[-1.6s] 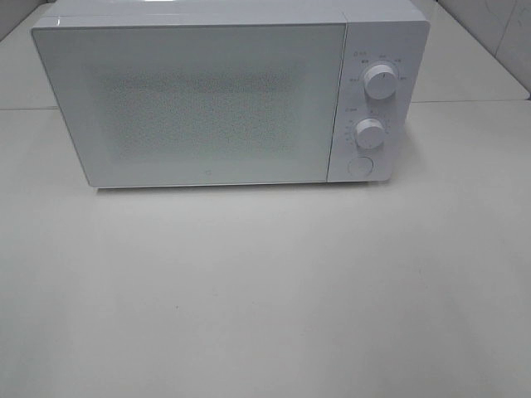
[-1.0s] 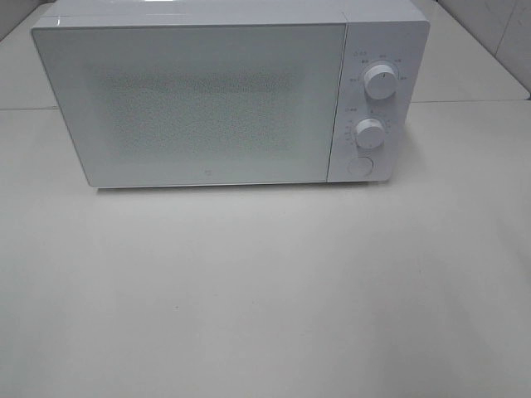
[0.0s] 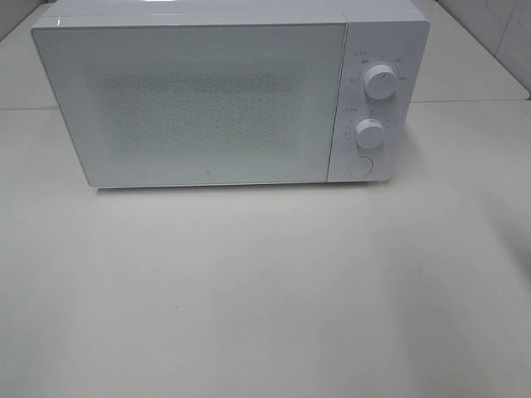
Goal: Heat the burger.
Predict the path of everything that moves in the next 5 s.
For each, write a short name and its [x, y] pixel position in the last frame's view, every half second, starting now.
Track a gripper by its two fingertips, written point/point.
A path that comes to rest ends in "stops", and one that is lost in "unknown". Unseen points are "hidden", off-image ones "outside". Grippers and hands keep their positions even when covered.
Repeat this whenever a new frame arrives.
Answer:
right gripper: outside outside [446, 167]/[446, 174] [391, 161]/[391, 169] [380, 166]/[380, 173] [366, 175]/[366, 182] [367, 171]/[367, 178] [366, 170]/[366, 177] [366, 169]/[366, 176] [365, 168]/[365, 175] [358, 162]/[358, 168]

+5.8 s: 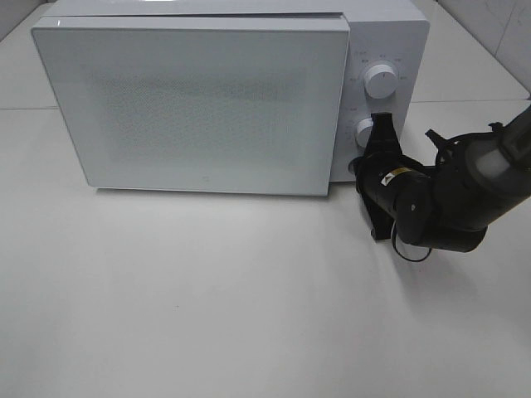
white microwave door: [199, 109] [175, 155] [136, 180] [126, 185] stops
right gripper: [355, 161]/[355, 167] [355, 161]/[355, 167] [356, 160]/[356, 167] [351, 161]/[351, 167] [348, 144]/[356, 187] [345, 176]/[368, 216] [366, 221]/[399, 229] [408, 229]/[440, 232] [409, 252]/[452, 242] [397, 249]/[441, 236] [366, 219]/[403, 208]

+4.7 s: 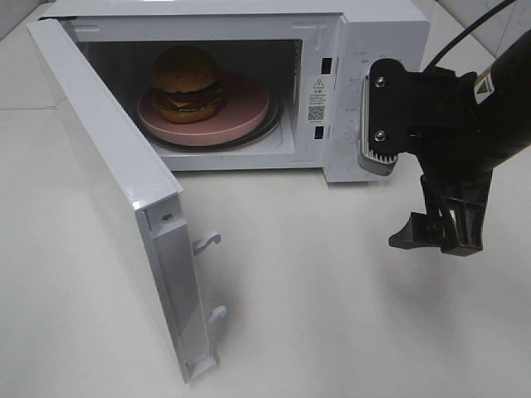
pink plate: [204, 109] [204, 109] [204, 109] [204, 109] [204, 109] [204, 109] [204, 109] [204, 109] [211, 109] [223, 111] [227, 116]
burger: [187, 85] [187, 85] [187, 85] [187, 85] [187, 85] [187, 85] [187, 85] [187, 85] [192, 85] [203, 88] [202, 96]
right gripper: [390, 242]/[431, 230] [350, 203]/[383, 193] [290, 193]/[316, 184] [253, 180]/[273, 171] [229, 170]/[246, 162] [214, 164]/[229, 155] [205, 164]/[218, 143] [204, 159]/[212, 138] [208, 154]/[212, 137] [214, 153]/[217, 139] [220, 158]/[222, 144]

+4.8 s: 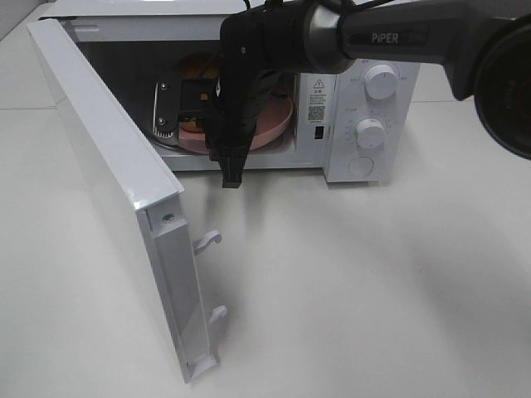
pink plate: [227, 114] [227, 119] [226, 126] [224, 129] [235, 131] [278, 159] [316, 175] [359, 194] [421, 202] [490, 199] [529, 207]
burger: [204, 93] [200, 101] [197, 111] [195, 112] [202, 115] [244, 139] [278, 151] [318, 162] [392, 168] [479, 173] [529, 176]
right gripper: [217, 156]/[219, 142] [224, 162]/[226, 148] [232, 171]/[232, 157] [240, 178]/[240, 163] [261, 183]/[261, 169] [314, 219]/[314, 205] [346, 243]/[346, 228] [380, 270]/[378, 253] [434, 281]/[430, 261] [495, 274]/[493, 256] [529, 278]/[529, 261]

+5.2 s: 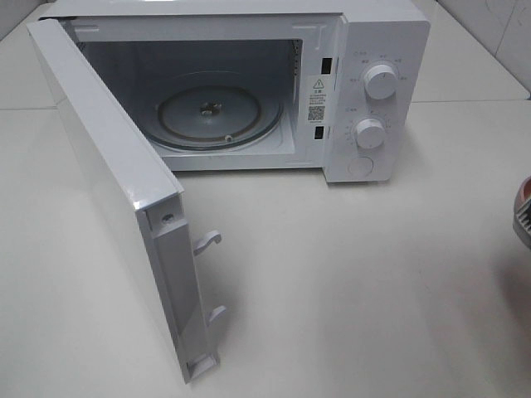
pink plate: [529, 217] [529, 253] [529, 286] [529, 305] stops
right gripper: [529, 286]/[529, 269] [529, 313]/[529, 296] [529, 321]/[529, 307] [513, 326]/[525, 313] [499, 328]/[515, 312] [482, 323]/[512, 303] [463, 290]/[500, 298] outside outside outside outside

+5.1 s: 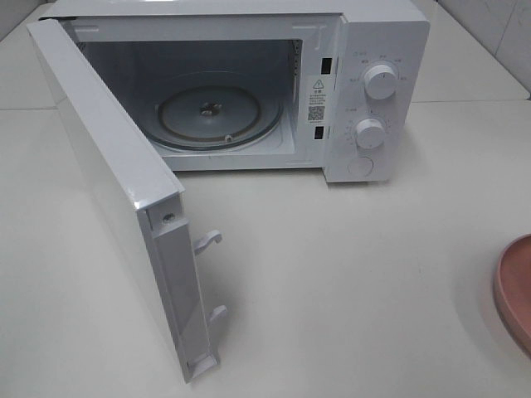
white microwave door: [126, 185] [126, 185] [126, 185] [126, 185] [126, 185] [126, 185] [126, 185] [127, 185] [163, 153] [199, 118] [200, 111]
left gripper: outside outside outside outside outside outside outside [35, 108]/[38, 117] [102, 108]/[105, 117] [159, 94]/[161, 103] [190, 83]/[192, 92]

